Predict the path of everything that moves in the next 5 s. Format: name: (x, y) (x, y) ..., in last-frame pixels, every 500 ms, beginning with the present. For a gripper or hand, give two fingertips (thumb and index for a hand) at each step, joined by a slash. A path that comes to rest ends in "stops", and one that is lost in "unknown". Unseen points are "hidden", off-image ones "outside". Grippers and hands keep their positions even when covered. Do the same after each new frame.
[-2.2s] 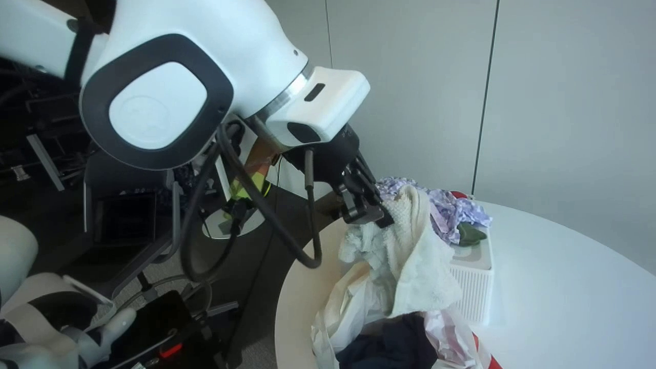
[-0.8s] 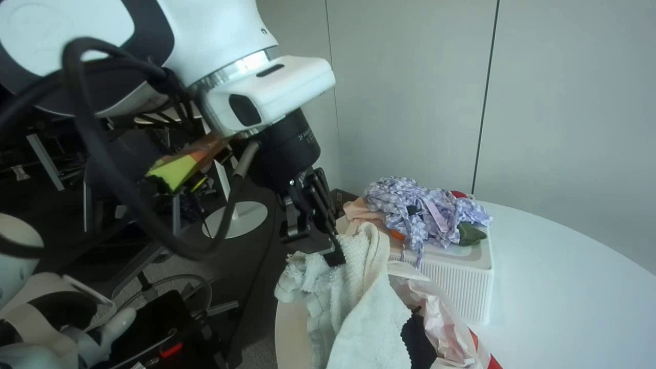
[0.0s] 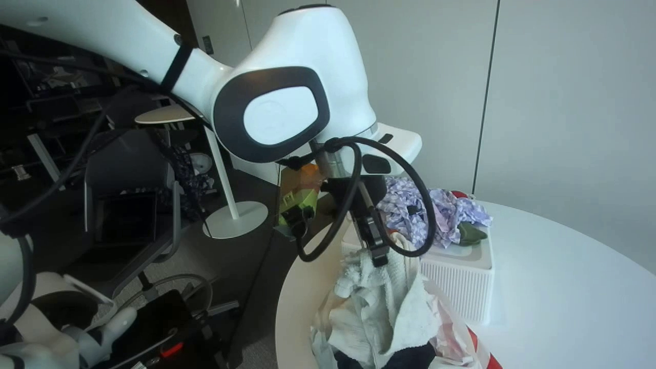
white towel: (381, 307) (376, 321) (381, 330) (385, 336) (387, 338) (389, 337) (390, 334) stops
human hand: outside outside outside outside outside outside outside outside (49, 210)/(67, 205) (47, 218)/(69, 217) (43, 228)/(66, 223)
gripper: (381, 263)/(380, 260) (373, 291)/(372, 287) (393, 310)/(391, 306) (407, 327)/(406, 323) (409, 331)/(407, 326) (398, 344)/(391, 316) (401, 298)/(390, 264) (407, 208)/(392, 189) (410, 184)/(392, 171) (405, 200)/(387, 188) (410, 213)/(391, 201)

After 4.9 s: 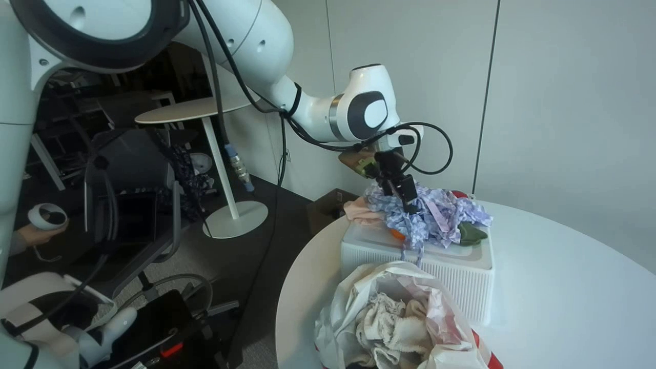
purple checkered cloth: (425, 214) (426, 215) (426, 209) (426, 199) (424, 175) (390, 166) (325, 188) (308, 234) (313, 269) (326, 285) (325, 288)
gripper: (409, 212)/(390, 199) (409, 217)/(395, 207) (403, 211)/(400, 208) (410, 177)/(407, 176) (413, 128)/(410, 127) (379, 98)/(376, 97) (309, 125)/(306, 124) (290, 179)/(286, 177) (302, 233)/(298, 231) (332, 260)/(328, 257) (347, 286)/(343, 283)

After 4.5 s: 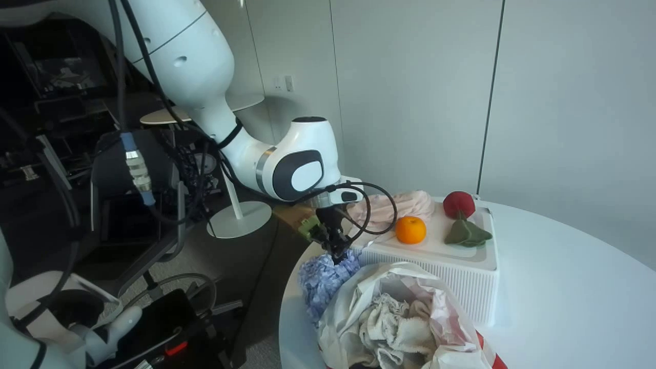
purple checkered cloth: (327, 286) (325, 288) (323, 291) (322, 293) (319, 293) (320, 296) (320, 299) (322, 299) (323, 300) (325, 290) (326, 278)
gripper: (334, 262)/(330, 260) (347, 287)/(343, 283) (351, 289)/(341, 282) (338, 292)/(318, 276) (328, 286)/(305, 276) (336, 294)/(314, 283) (339, 302)/(319, 291) (335, 299)/(327, 295) (323, 297)/(319, 295) (318, 292)/(317, 291) (329, 265)/(327, 264)

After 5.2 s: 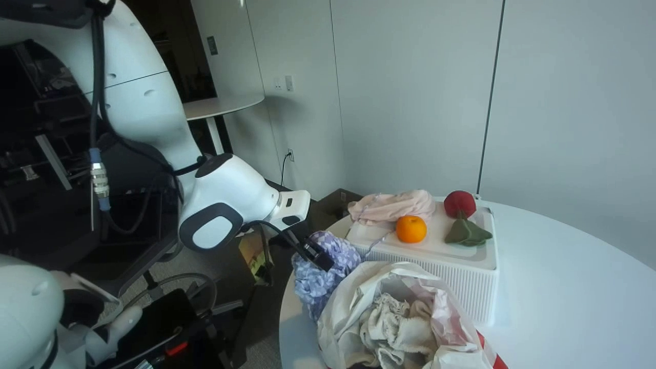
purple checkered cloth: (326, 275) (318, 273) (302, 252) (295, 252) (288, 251) (306, 221) (361, 204) (406, 228) (414, 269) (412, 302) (403, 318)
gripper: (324, 262)/(322, 261) (316, 265)/(316, 264) (293, 235)/(293, 234) (263, 212)/(264, 211) (272, 217)/(273, 216) (288, 180)/(289, 178) (338, 154)/(338, 153) (408, 192)/(407, 191) (402, 237)/(402, 236) (400, 323)/(399, 320) (382, 360)/(381, 357)

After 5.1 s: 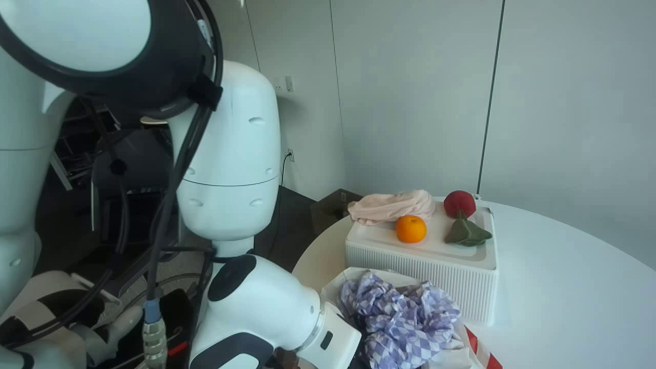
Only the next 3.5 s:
purple checkered cloth: (399, 321) (396, 326) (395, 325) (392, 323) (390, 320) (375, 322) (367, 328) (367, 329)
gripper: (378, 364)/(378, 362) outside outside/(369, 361) outside/(361, 352) outside/(349, 328) (326, 320)/(328, 284) (275, 336)/(291, 299) (213, 319)/(249, 284)

